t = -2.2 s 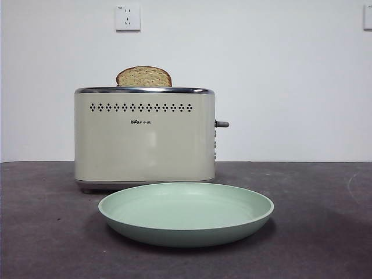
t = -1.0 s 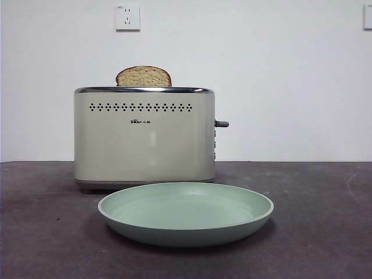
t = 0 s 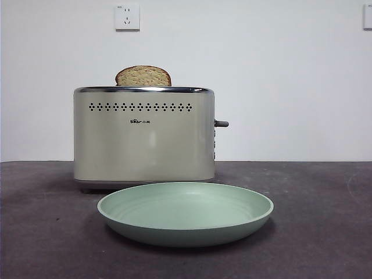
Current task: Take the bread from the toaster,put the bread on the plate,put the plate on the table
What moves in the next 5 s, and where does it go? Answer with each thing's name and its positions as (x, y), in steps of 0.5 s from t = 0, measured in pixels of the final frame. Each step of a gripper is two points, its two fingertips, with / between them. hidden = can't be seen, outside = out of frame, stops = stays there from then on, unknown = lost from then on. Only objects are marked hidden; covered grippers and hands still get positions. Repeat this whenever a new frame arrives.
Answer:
slice of bread: (143, 106) (143, 106) (143, 106) (143, 106) (142, 94) (140, 48) hidden hidden hidden hidden hidden
left gripper: outside (111, 11)/(107, 13) (144, 59)/(130, 61) (145, 73)/(134, 74) (144, 69)/(137, 68) (137, 19)/(131, 17) outside outside outside outside outside
right gripper: outside outside outside outside outside outside (302, 22)/(325, 49) (284, 72)/(310, 92) (274, 117)/(301, 134) (255, 166)/(285, 181) (250, 200)/(275, 205)

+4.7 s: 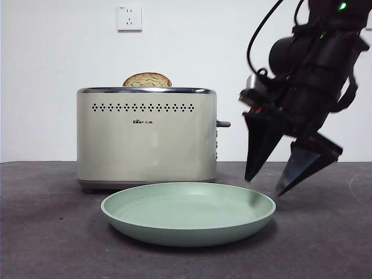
slice of bread: hidden hidden hidden (177, 30) (223, 86) (225, 83) (266, 116) (271, 188) (275, 209) stops
light green plate: (186, 213) (187, 210) (194, 193) (204, 123) (217, 99) (228, 109) (264, 122) (272, 194) (276, 215) stops
left gripper: outside outside outside outside (194, 69)/(180, 74) (185, 28)/(174, 26) outside outside outside outside outside
right gripper: (248, 180)/(278, 195) (251, 200)/(273, 202) (257, 179)/(265, 177) (269, 118)/(276, 117) (285, 87)/(291, 86) (292, 94)/(298, 92) (323, 106)/(329, 104) (328, 183)/(338, 180) (319, 171)/(353, 177) (319, 37)/(343, 42) outside

